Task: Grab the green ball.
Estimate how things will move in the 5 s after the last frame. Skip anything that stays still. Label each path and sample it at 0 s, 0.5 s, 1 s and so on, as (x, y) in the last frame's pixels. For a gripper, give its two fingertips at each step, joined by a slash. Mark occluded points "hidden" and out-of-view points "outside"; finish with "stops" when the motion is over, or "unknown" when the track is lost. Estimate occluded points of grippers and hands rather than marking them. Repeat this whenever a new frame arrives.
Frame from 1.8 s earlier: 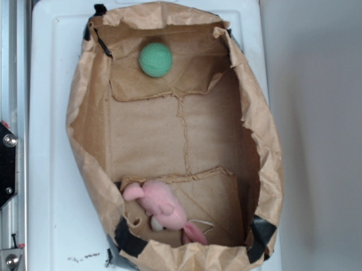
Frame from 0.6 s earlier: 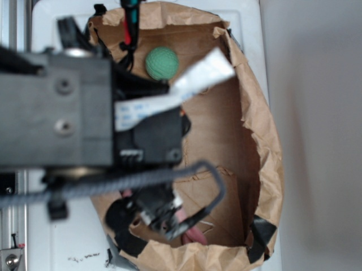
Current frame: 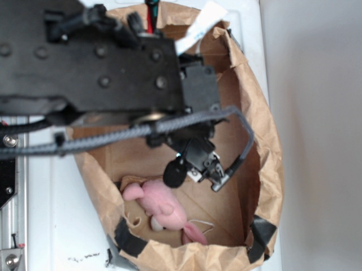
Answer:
robot's right gripper: (163, 112)/(209, 152) (172, 98)/(216, 134) (186, 75)/(229, 109) (184, 79)/(226, 117) (176, 66)/(213, 108) (175, 65)/(212, 107) (143, 81)/(178, 125) (119, 94)/(163, 132) (139, 87)/(190, 110) (150, 80)/(199, 99) (166, 71)/(214, 87)

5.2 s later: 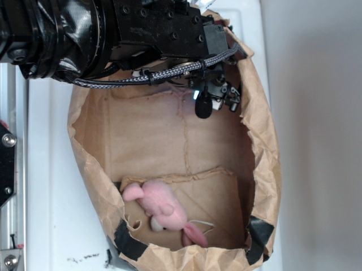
robot's right gripper: (166, 69)/(214, 86) (148, 65)/(196, 86) (143, 63)/(193, 76) (132, 73)/(182, 77) (133, 77)/(183, 78) (135, 74)/(185, 75) (140, 65)/(188, 65) (131, 61)/(178, 62) (132, 56)/(179, 57) (132, 54)/(179, 53) (137, 53)/(179, 53)

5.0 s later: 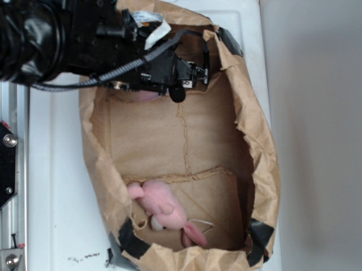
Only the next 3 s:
green ball: hidden hidden (158, 63) (184, 71) (189, 69) (182, 86) (166, 109)
robot's right gripper: (137, 53)/(179, 53) (145, 55)/(174, 55) (145, 64)/(170, 70) (190, 61)/(212, 75) (196, 73)/(212, 94) (176, 91)/(185, 117) (161, 111)/(164, 137)

